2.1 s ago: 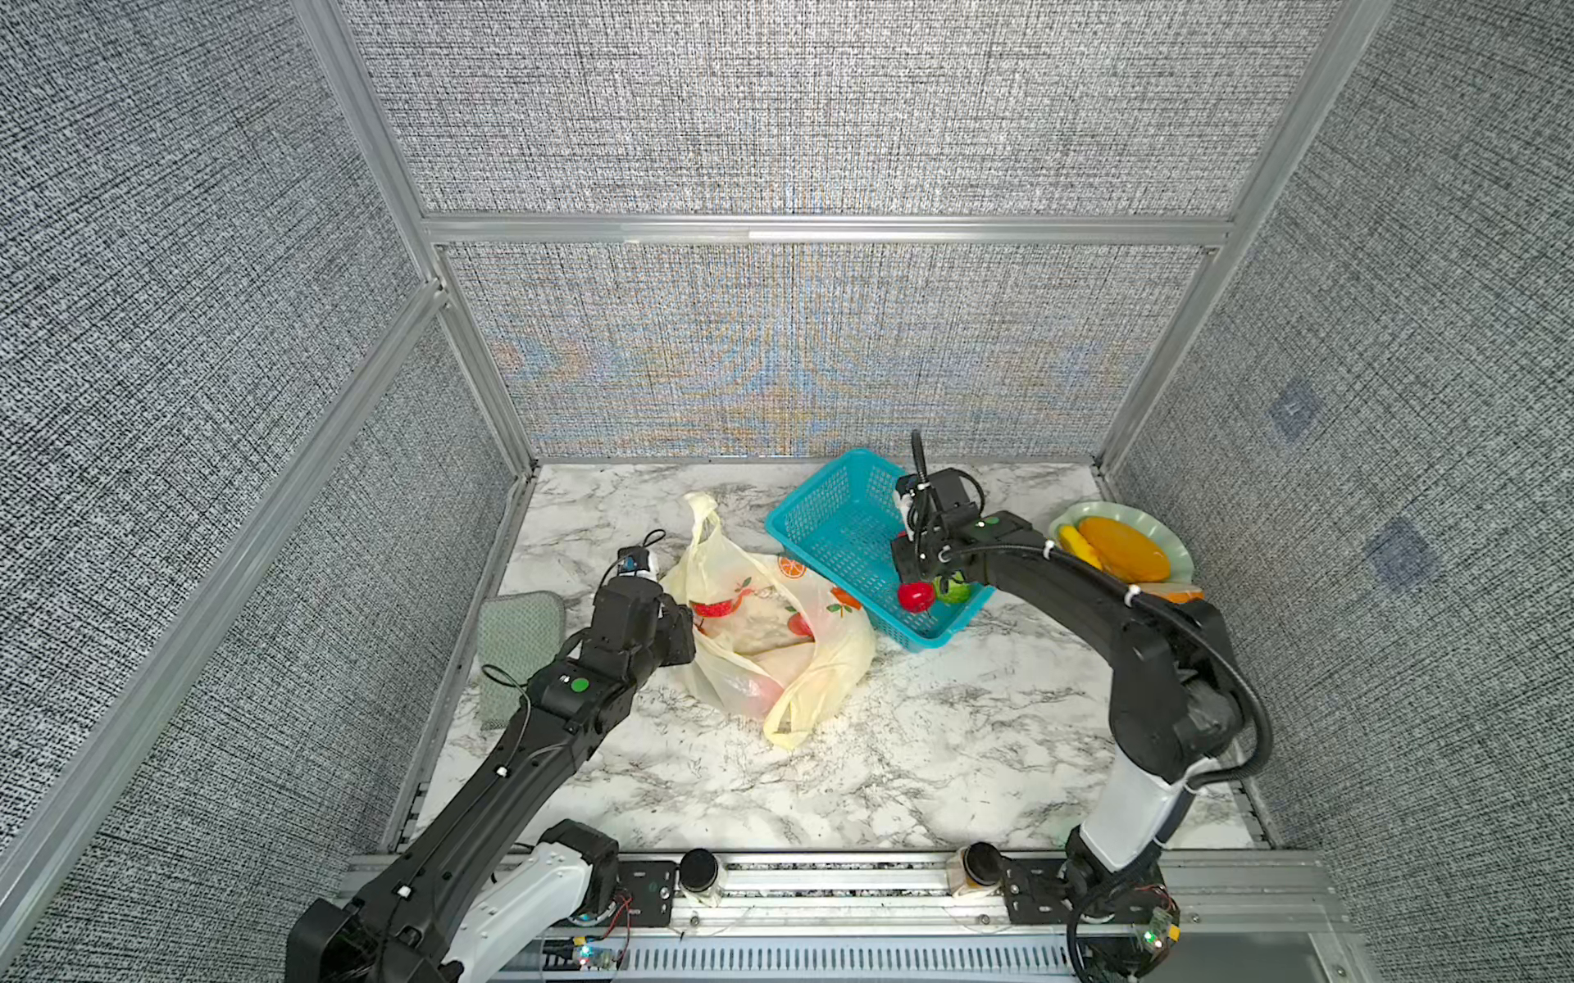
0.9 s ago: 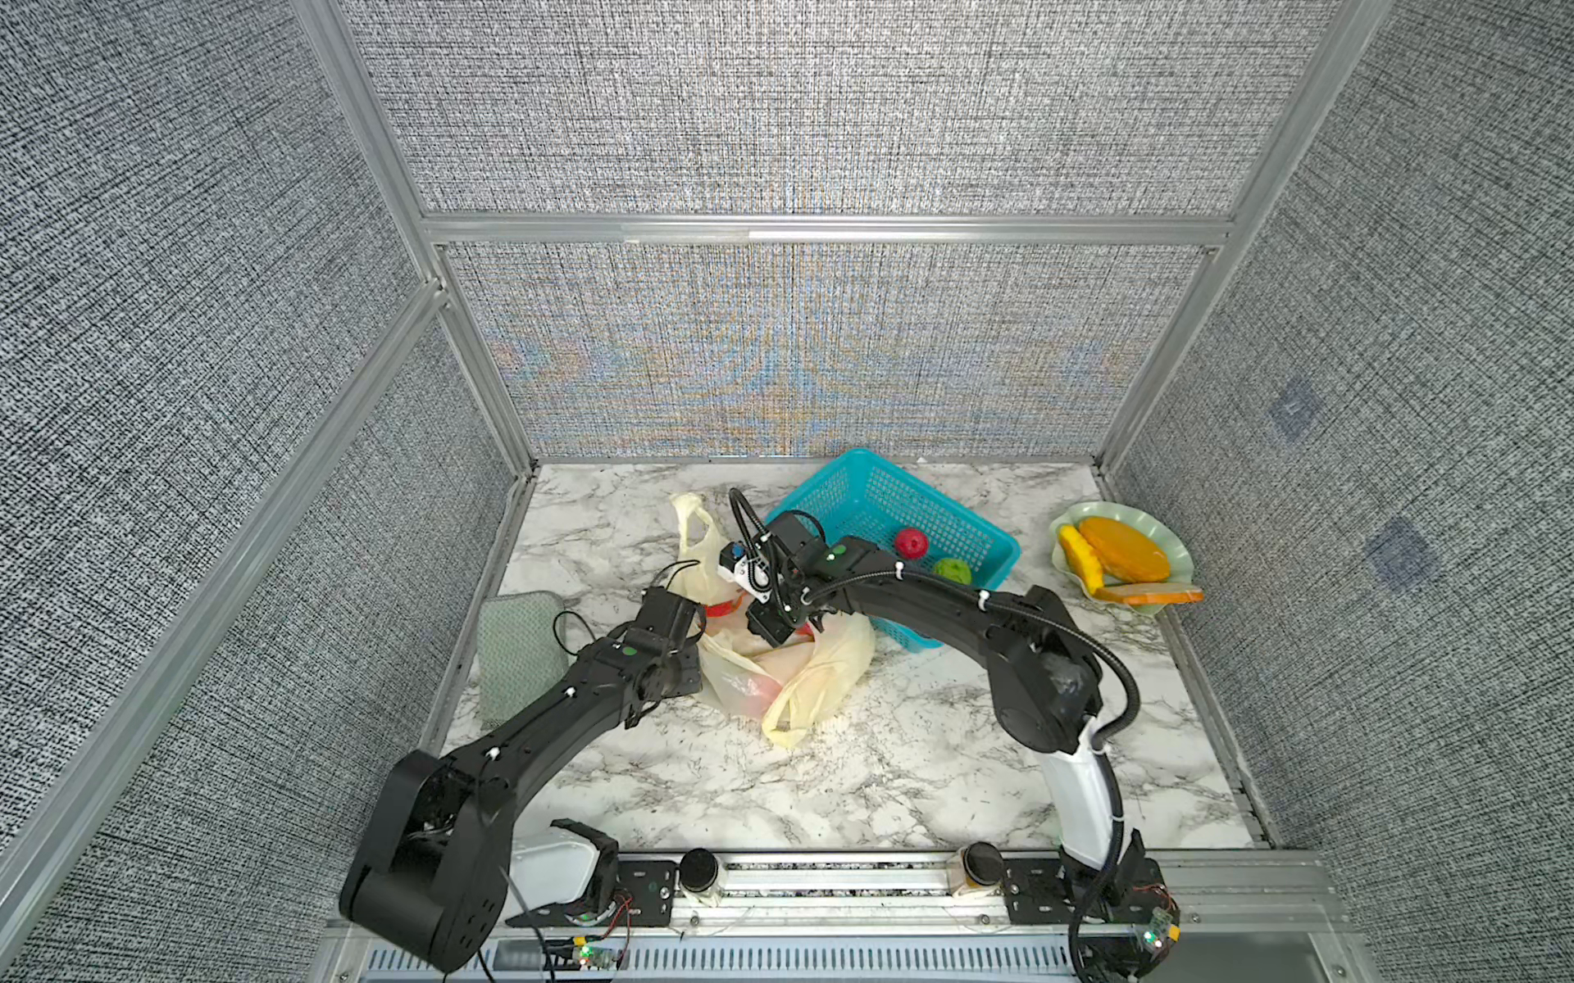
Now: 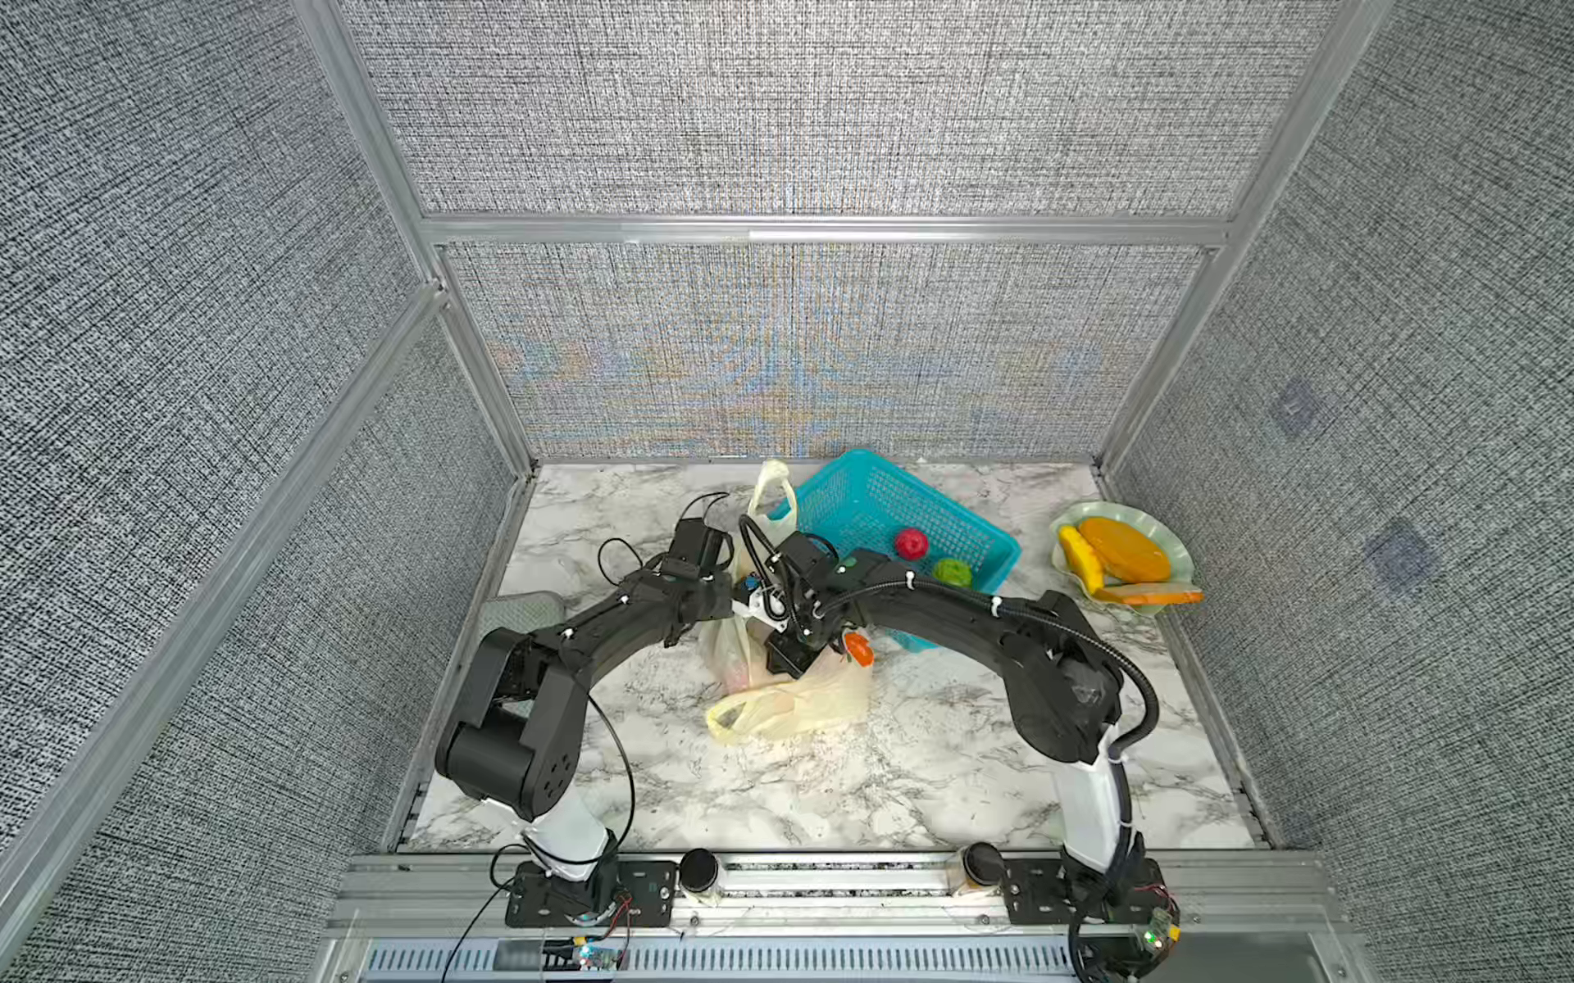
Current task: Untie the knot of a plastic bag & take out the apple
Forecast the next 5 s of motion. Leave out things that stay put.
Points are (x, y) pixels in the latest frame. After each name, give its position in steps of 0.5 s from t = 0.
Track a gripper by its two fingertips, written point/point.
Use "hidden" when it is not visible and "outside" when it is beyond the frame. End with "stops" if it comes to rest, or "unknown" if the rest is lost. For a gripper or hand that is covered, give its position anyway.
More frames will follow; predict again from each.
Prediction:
pink apple: (740, 676) (738, 673) hidden hidden hidden hidden hidden hidden hidden (812, 698) (809, 695)
bright red apple: (740, 597) (740, 600) hidden hidden hidden hidden hidden (768, 623) (773, 621) (777, 592) (774, 591)
robot's left gripper: (707, 597)/(718, 596) (674, 580)/(708, 576) (694, 601)/(731, 598) (707, 606)/(708, 606) (703, 625)/(704, 625) (705, 624)/(706, 624) (702, 615)/(703, 615) (694, 606)/(695, 606) (688, 628)/(690, 628) stops
robot's right gripper: (767, 668)/(770, 665) (756, 611)/(776, 594) (732, 614)/(753, 597) (721, 619)/(744, 601) (708, 600)/(739, 580) (703, 601)/(730, 584) (724, 592)/(744, 577) (757, 626)/(774, 610) (758, 622)/(786, 594) (730, 560)/(762, 534) (766, 641)/(786, 620)

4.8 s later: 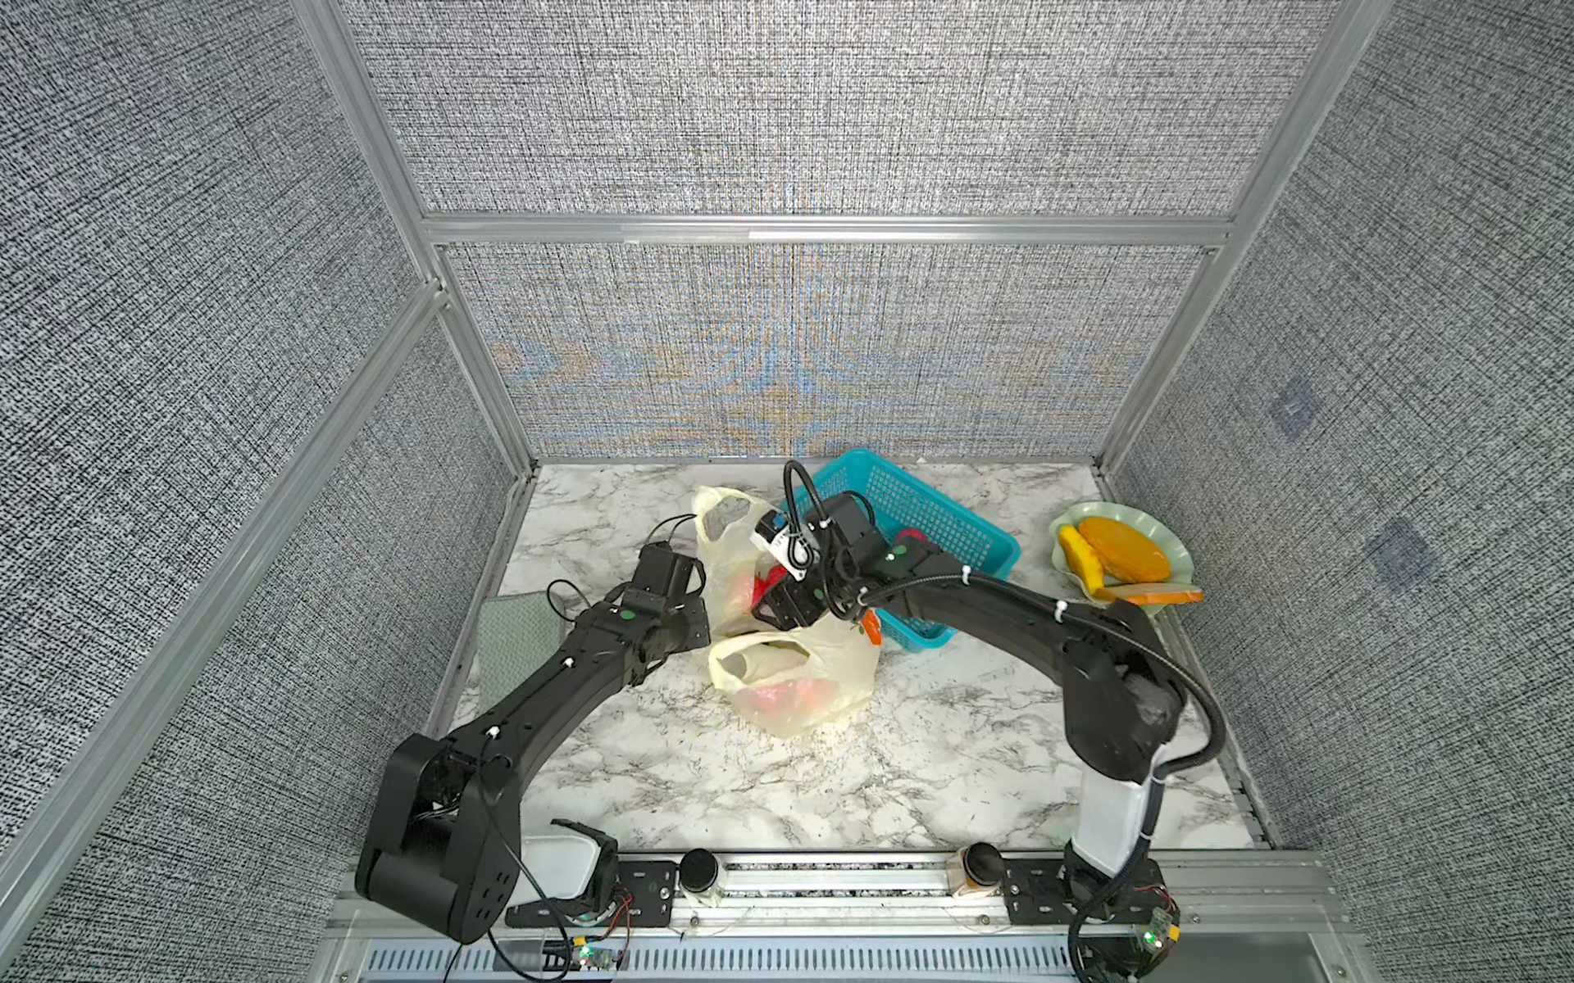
red-yellow apple: hidden hidden hidden hidden (753, 605) (755, 599) (775, 600) (808, 610) (839, 548) (882, 527) (908, 546)
pink apple: (809, 695) hidden hidden (834, 651) hidden (841, 661) hidden hidden (834, 661) stops
robot's left gripper: (687, 624)/(688, 624) (687, 625)/(688, 625) (691, 635)/(692, 635) (687, 621)/(688, 621) (688, 620)/(689, 620) (686, 619)/(687, 619) (695, 603)/(696, 603) (657, 611)/(658, 610) (665, 612)/(666, 611) (650, 602)/(667, 598) (667, 592)/(672, 592)
robot's right gripper: (755, 610)/(783, 580) (791, 684)/(808, 666) (808, 696)/(830, 672) (771, 629)/(793, 604) (757, 609)/(782, 583) (761, 602)/(769, 594) (782, 616)/(791, 602) (814, 641)/(822, 625) (809, 593)/(819, 576) (904, 519)/(921, 513) (908, 564)/(937, 557)

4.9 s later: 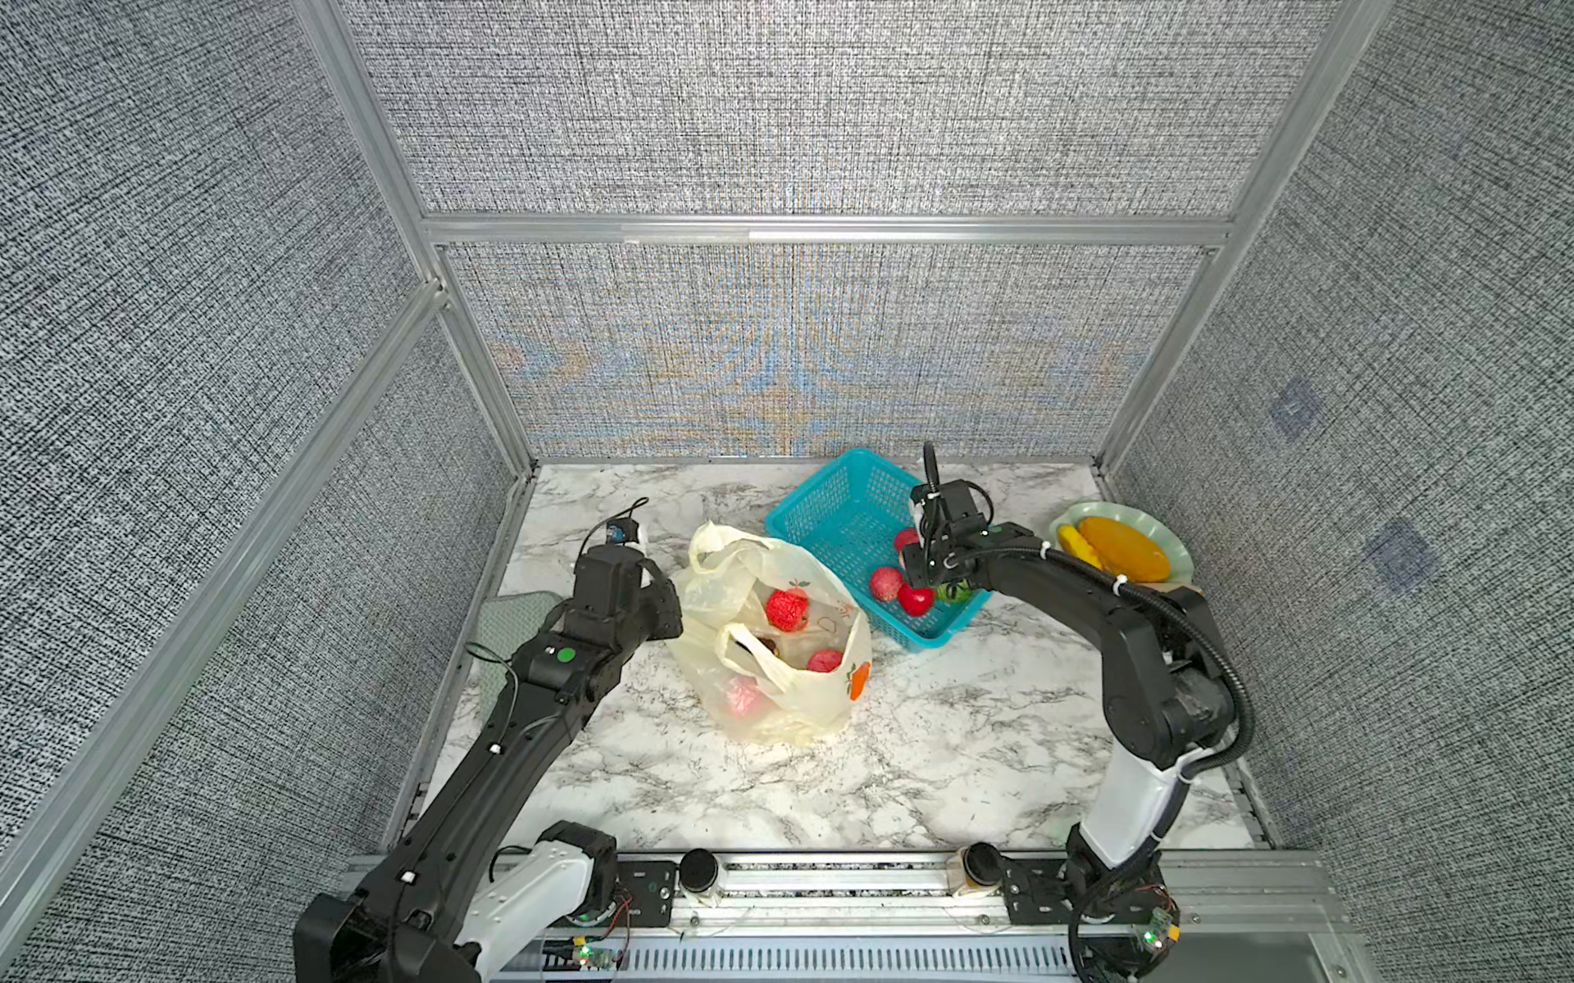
red-yellow apple: (908, 546) hidden (871, 555) (876, 555) (880, 553) (880, 553) (880, 553) (880, 553) (880, 553) hidden (880, 553)
pink apple: (824, 664) (824, 664) (824, 671) (809, 698) (809, 664) (783, 604) stops
red-yellow apple: (743, 695) (743, 695) (745, 698) (748, 705) (758, 693) (747, 666) (758, 640) (767, 627) hidden (777, 622) (777, 624)
bright red apple: (787, 609) (787, 609) (784, 617) (790, 614) (770, 612) hidden hidden (727, 576) stops
dark red apple: (762, 651) (762, 651) (760, 651) (760, 651) (753, 641) (730, 619) stops
robot's left gripper: (660, 591)/(668, 590) (715, 603)/(716, 603) (737, 596)/(738, 596) (743, 594)/(744, 594) (720, 614)/(721, 614) (707, 634)/(708, 634) (710, 614)/(711, 614) (704, 582)/(705, 581) stops
robot's right gripper: (907, 563)/(935, 557) (826, 569)/(849, 553) (775, 656)/(791, 643) (836, 747)/(849, 731) (844, 685)/(860, 672) (802, 600)/(823, 578) (766, 604)/(775, 588) (756, 652)/(762, 642) (800, 729)/(806, 719) (777, 644)/(788, 622) (742, 602)/(763, 581)

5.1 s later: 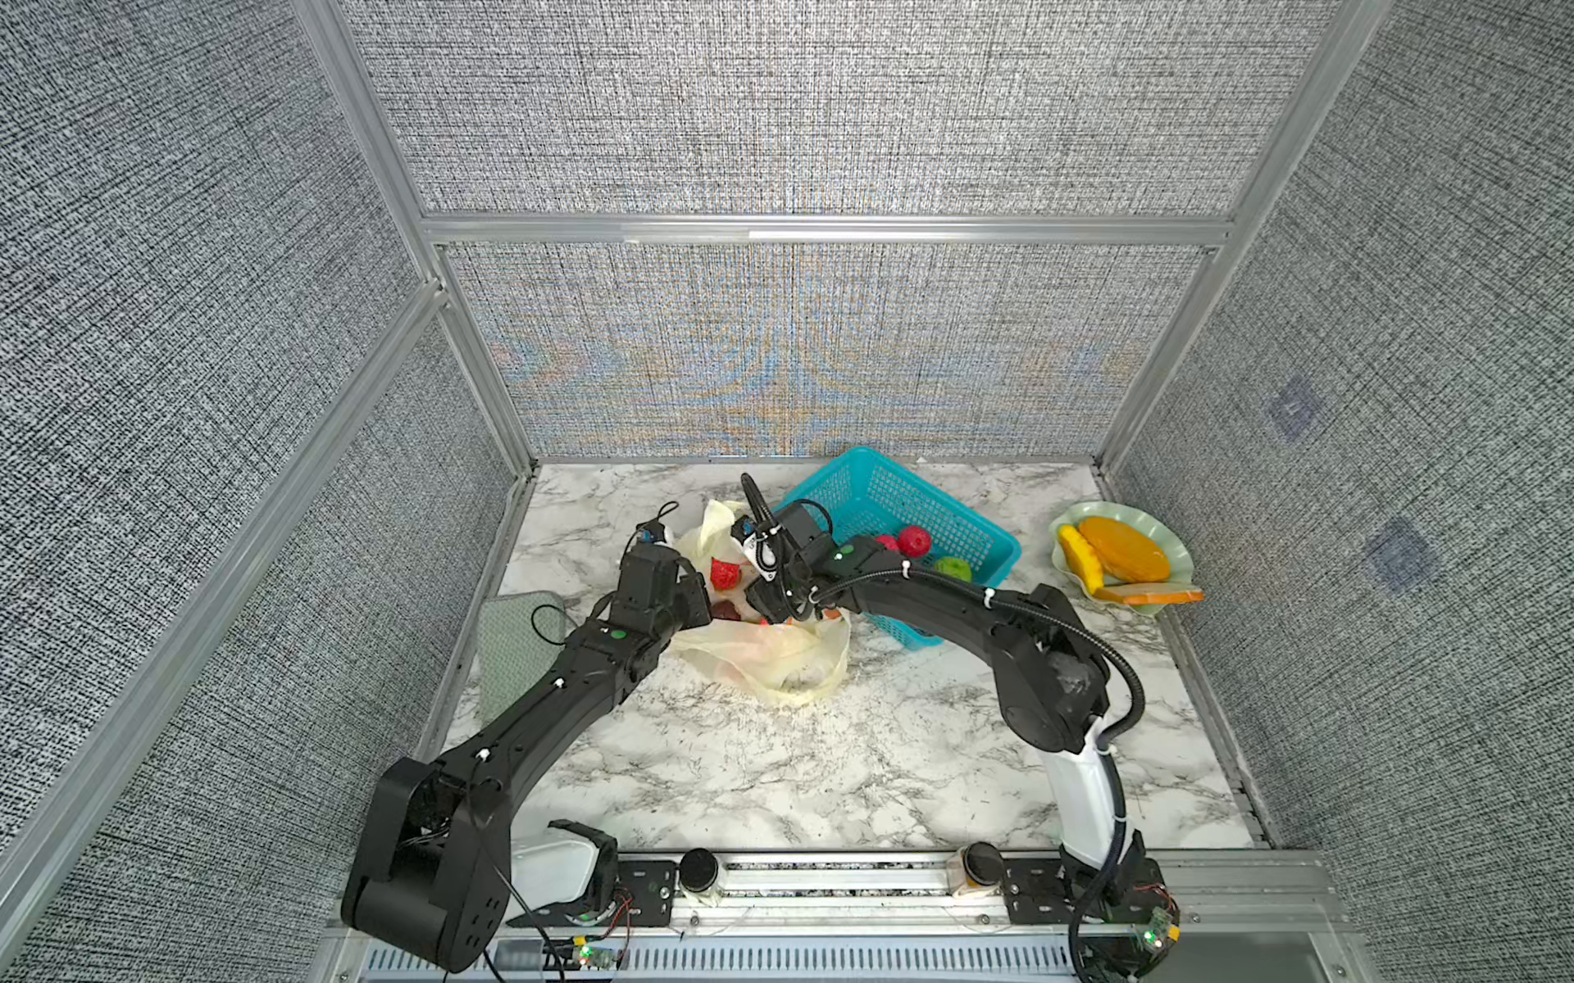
pink apple: (772, 597) (776, 593) (780, 590) (835, 553) (878, 542) (828, 580) (863, 534) (875, 523) hidden (839, 521) hidden
robot's right gripper: (747, 598)/(771, 576) (752, 590)/(782, 568) (767, 585)/(782, 574) (811, 547)/(824, 537) (872, 530)/(891, 527) (813, 556)/(832, 543) (855, 501)/(875, 494) (860, 514)/(896, 506) (816, 561)/(828, 551) (760, 593)/(780, 582) (764, 621)/(791, 606)

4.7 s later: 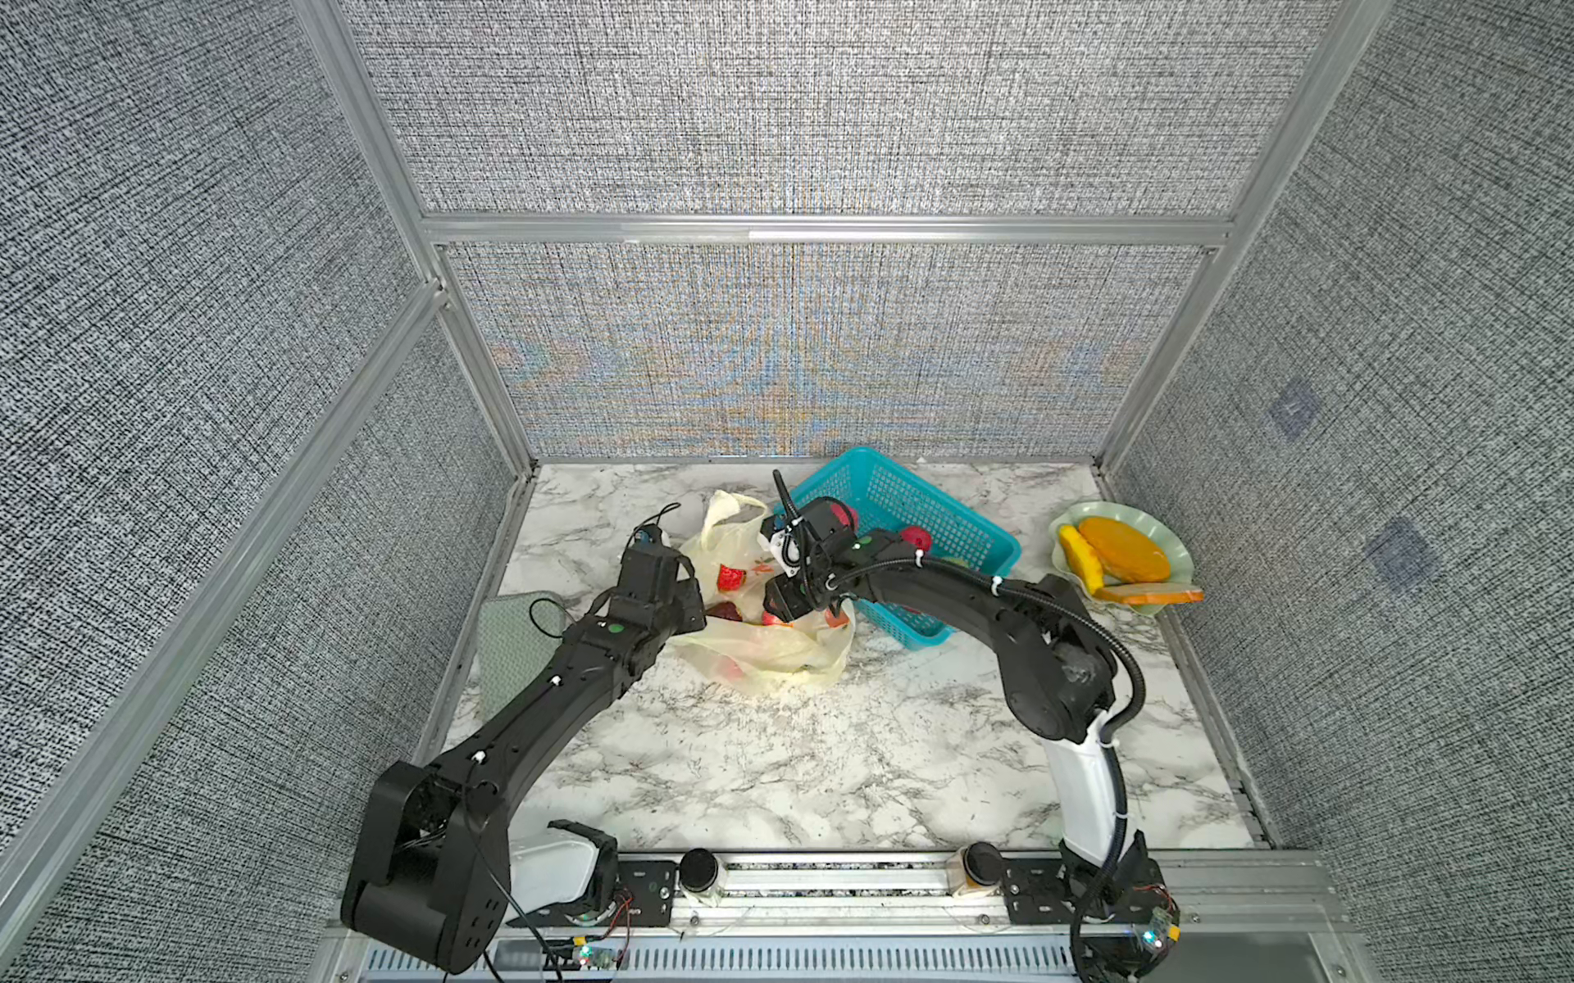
red-yellow apple: (777, 607) (781, 592) (803, 569) (885, 529) (899, 563) (908, 569) (908, 568) (908, 566) hidden hidden hidden
bright red apple: (733, 578) (733, 578) (733, 578) (733, 578) (733, 578) hidden hidden hidden hidden hidden (777, 597)
robot's right gripper: (764, 603)/(786, 591) (765, 617)/(782, 607) (787, 569)/(804, 558) (864, 514)/(884, 509) (856, 520)/(898, 508) (765, 606)/(780, 588) (715, 563)/(738, 547) (713, 562)/(740, 544) (723, 575)/(748, 558) (754, 570)/(775, 548) (757, 600)/(774, 584)

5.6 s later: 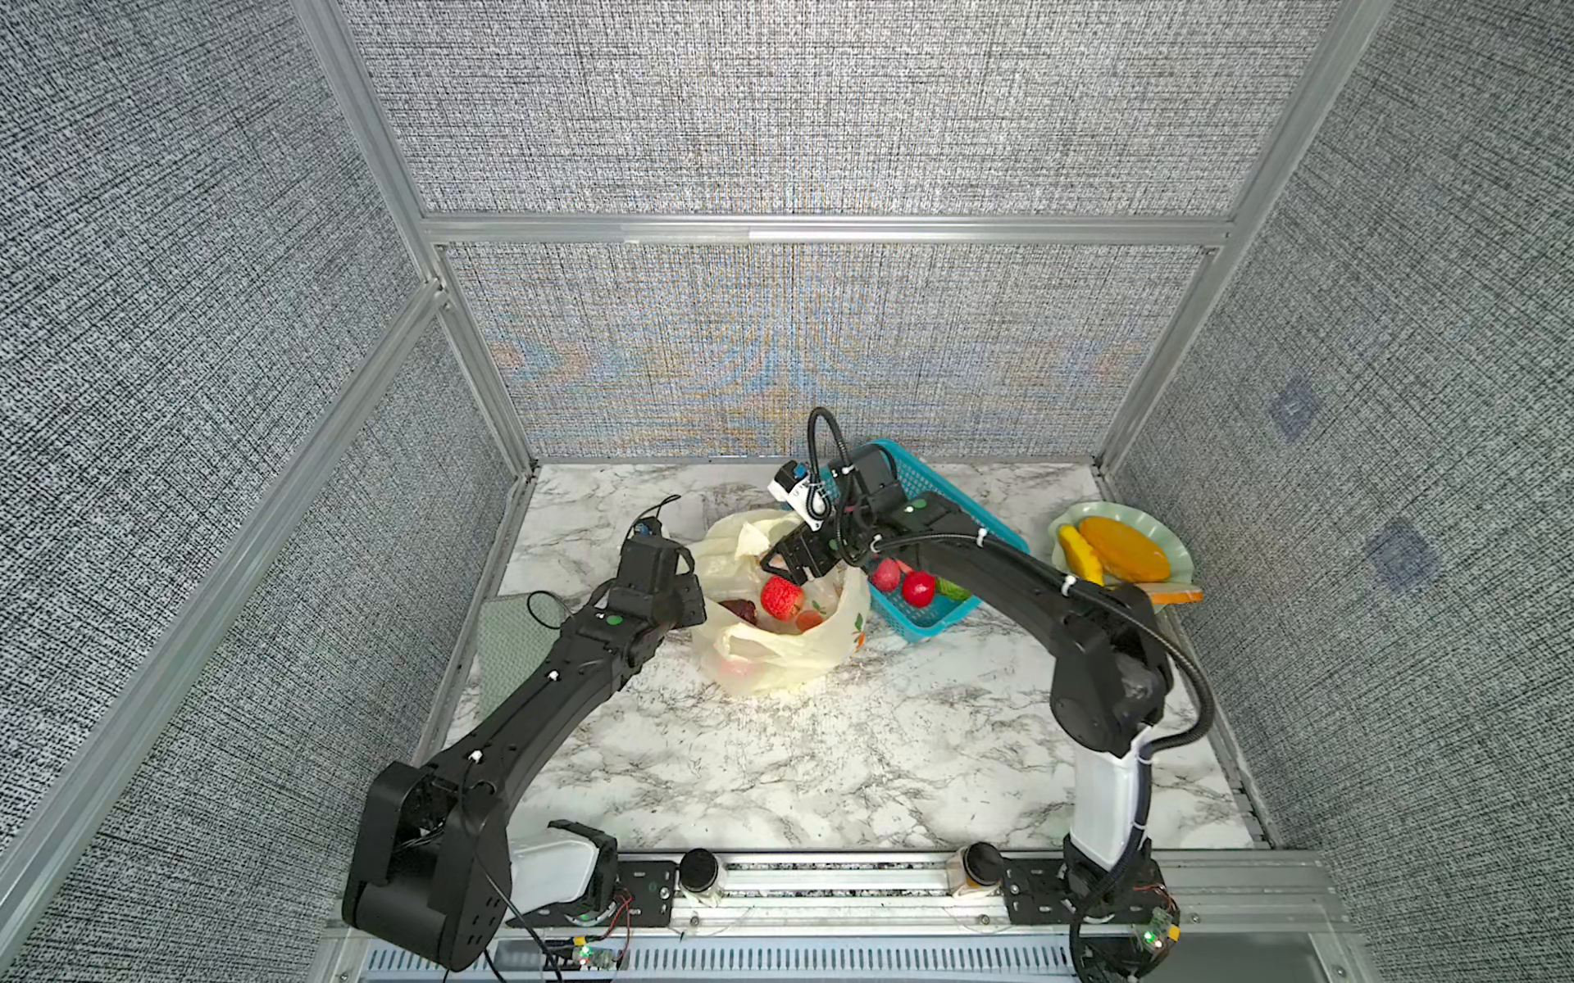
bright red apple: (782, 597) (782, 602) (782, 605) (787, 597) (790, 581) (791, 564) (834, 553) (890, 528) (893, 509) (883, 499) (883, 499)
robot's left gripper: (674, 592)/(693, 589) (673, 593)/(692, 589) (674, 590)/(692, 586) (675, 592)/(694, 588) (724, 541)/(749, 544) (724, 539)/(761, 557) (736, 519)/(773, 537) (744, 504)/(746, 505) (686, 491)/(688, 491) (682, 507)/(683, 507) (687, 522)/(688, 522)
robot's right gripper: (762, 563)/(792, 535) (776, 587)/(790, 571) (767, 582)/(795, 562) (770, 604)/(793, 586) (785, 567)/(798, 558) (781, 556)/(794, 546) (808, 574)/(820, 563) (895, 535)/(912, 530) (879, 505)/(922, 493) (772, 569)/(772, 569) (716, 597)/(740, 579)

